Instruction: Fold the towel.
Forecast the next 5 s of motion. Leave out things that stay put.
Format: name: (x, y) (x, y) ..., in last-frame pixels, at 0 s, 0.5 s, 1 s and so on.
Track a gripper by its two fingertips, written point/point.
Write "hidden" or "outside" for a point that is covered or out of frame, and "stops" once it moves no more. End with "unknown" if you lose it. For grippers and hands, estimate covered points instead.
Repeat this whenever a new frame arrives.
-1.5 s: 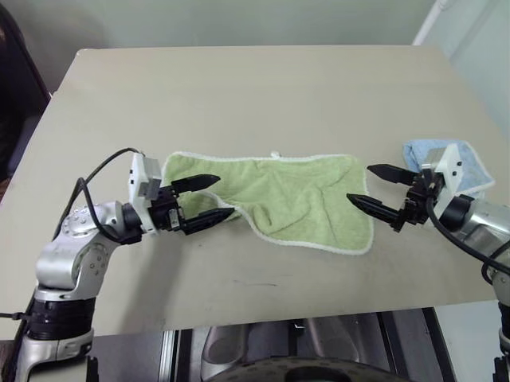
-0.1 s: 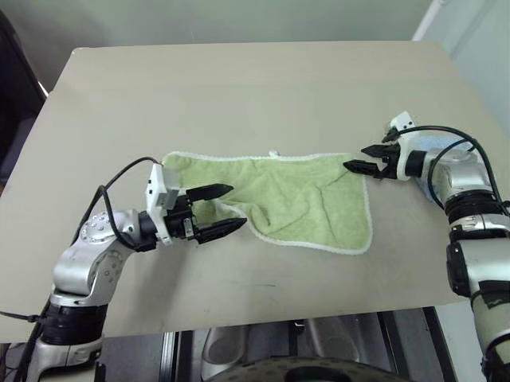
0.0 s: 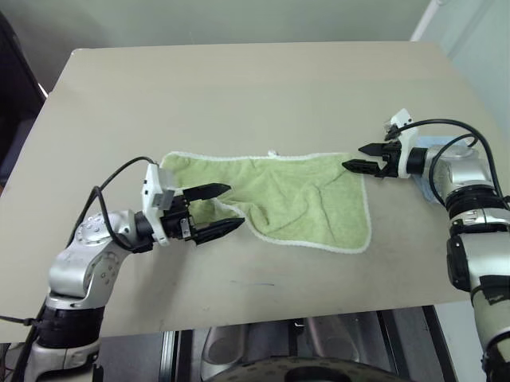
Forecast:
left gripper: (231, 187)/(245, 220) (228, 186)/(243, 219) (225, 186)/(241, 219) (225, 184)/(241, 218) (228, 182)/(243, 215) (232, 180)/(247, 213) (234, 182)/(249, 215) (235, 181)/(250, 215) stops
right gripper: (358, 149)/(342, 164) (353, 150)/(337, 167) (347, 152)/(331, 170) (344, 150)/(330, 167) (343, 144)/(333, 158) (338, 144)/(332, 156) (323, 181)/(320, 193) (330, 179)/(327, 195) (335, 177)/(333, 198) (339, 181)/(336, 190) (343, 181)/(340, 187)

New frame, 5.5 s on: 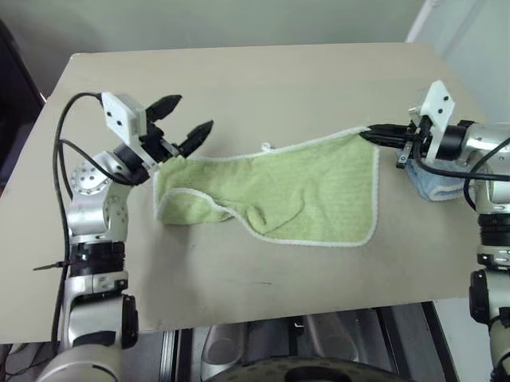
green towel: (280, 190) (287, 180) (288, 181) (290, 178) (292, 177) (292, 177) (280, 117) (266, 121) (257, 167) (254, 203) (254, 216)
left gripper: (182, 96)/(214, 121) (153, 119)/(176, 135) (149, 138)/(167, 146) (166, 156)/(186, 159) (179, 155)/(188, 156) (176, 158)/(182, 160) (143, 74)/(147, 72) (126, 87)/(131, 86) (125, 148)/(131, 149) (119, 199)/(126, 201) (122, 201)/(128, 203)
right gripper: (364, 128)/(359, 134) (368, 102)/(362, 111) (365, 104)/(359, 114) (366, 99)/(359, 110) (371, 96)/(365, 106) (374, 97)/(367, 107) (411, 42)/(403, 46) (406, 88)/(399, 91) (395, 177)/(388, 181) (389, 235)/(383, 239) (388, 242)/(382, 248)

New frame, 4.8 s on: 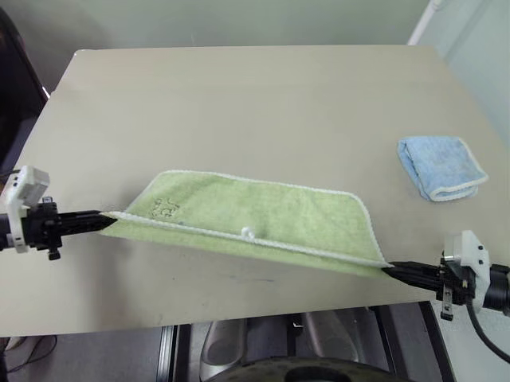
green towel: (252, 220) (256, 209) (258, 207) stops
left gripper: (112, 216)/(118, 220) (137, 177)/(143, 179) (147, 169)/(153, 170) (148, 167)/(155, 168) (146, 165)/(152, 166) (145, 164)/(151, 166) (149, 164)/(155, 166) (152, 164)/(158, 165) (152, 165)/(163, 170) (148, 156)/(164, 171) (162, 150)/(177, 173)
right gripper: (387, 263)/(381, 269) (390, 211)/(384, 215) (385, 201)/(378, 205) (383, 195)/(377, 199) (384, 188)/(378, 192) (385, 185)/(379, 189) (383, 187)/(377, 191) (381, 188)/(374, 192) (379, 191)/(371, 197) (385, 179)/(369, 198) (377, 176)/(360, 193)

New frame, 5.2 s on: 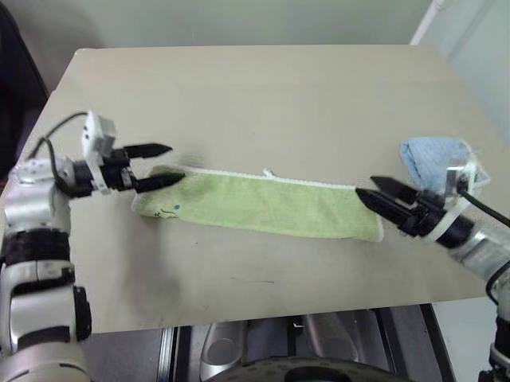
green towel: (258, 204) (260, 205) (260, 205) (257, 205) (259, 206) (262, 208) (262, 208) (252, 209) (237, 208) (233, 207) (229, 206)
left gripper: (172, 149)/(186, 175) (211, 189)/(218, 219) (235, 201)/(241, 232) (237, 201)/(243, 232) (239, 196)/(247, 228) (240, 192)/(248, 224) (240, 192)/(248, 224) (240, 194)/(248, 227) (241, 197)/(248, 230) (230, 176)/(241, 207) (220, 155)/(234, 185)
right gripper: (370, 177)/(355, 189) (347, 246)/(344, 235) (360, 243)/(358, 225) (359, 241)/(360, 222) (363, 239)/(361, 215) (367, 233)/(363, 215) (363, 217)/(359, 209) (332, 220)/(328, 217) (288, 221)/(285, 222) (280, 209)/(272, 215) (272, 196)/(258, 208)

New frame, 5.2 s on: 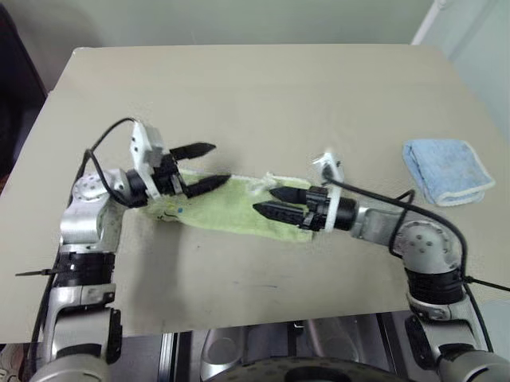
left gripper: (216, 146)/(231, 176) (235, 158)/(239, 159) (267, 195)/(270, 193) (265, 221)/(268, 220) (219, 215)/(223, 214) (163, 203)/(168, 200) (122, 200)/(128, 193) (129, 208)/(135, 194) (136, 212)/(143, 191) (142, 208)/(155, 184) (170, 195)/(177, 182)
right gripper: (269, 191)/(253, 205) (289, 182)/(285, 183) (285, 185)/(283, 185) (280, 195)/(279, 196) (277, 190)/(272, 200) (274, 181)/(264, 203) (268, 178)/(254, 208) (271, 181)/(258, 213) (274, 184)/(262, 217) (279, 188)/(266, 222) (284, 187)/(271, 220)

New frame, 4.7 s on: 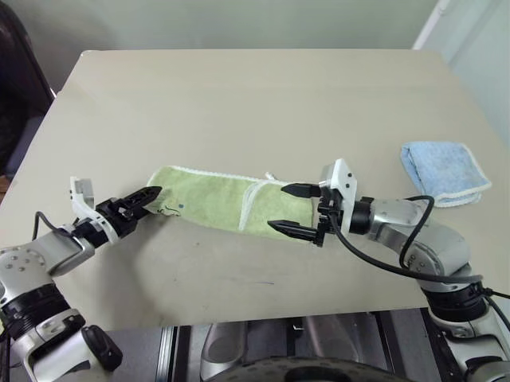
green towel: (229, 204) (238, 202) (250, 202) (261, 205) (271, 207) stops
left gripper: (152, 206)/(162, 188) (181, 187)/(188, 178) (214, 175)/(218, 173) (252, 191)/(256, 189) (290, 207)/(293, 205) (278, 191)/(281, 194) (263, 171)/(265, 177) (266, 196)/(268, 198) (268, 210)/(270, 210) (245, 178)/(251, 189) (228, 174)/(234, 181)
right gripper: (280, 189)/(267, 223) (288, 185)/(274, 219) (297, 183)/(281, 216) (314, 178)/(293, 209) (330, 174)/(305, 201) (319, 169)/(302, 188) (302, 163)/(295, 171) (284, 185)/(281, 188) (281, 200)/(280, 201) (296, 193)/(285, 204) (314, 186)/(295, 210)

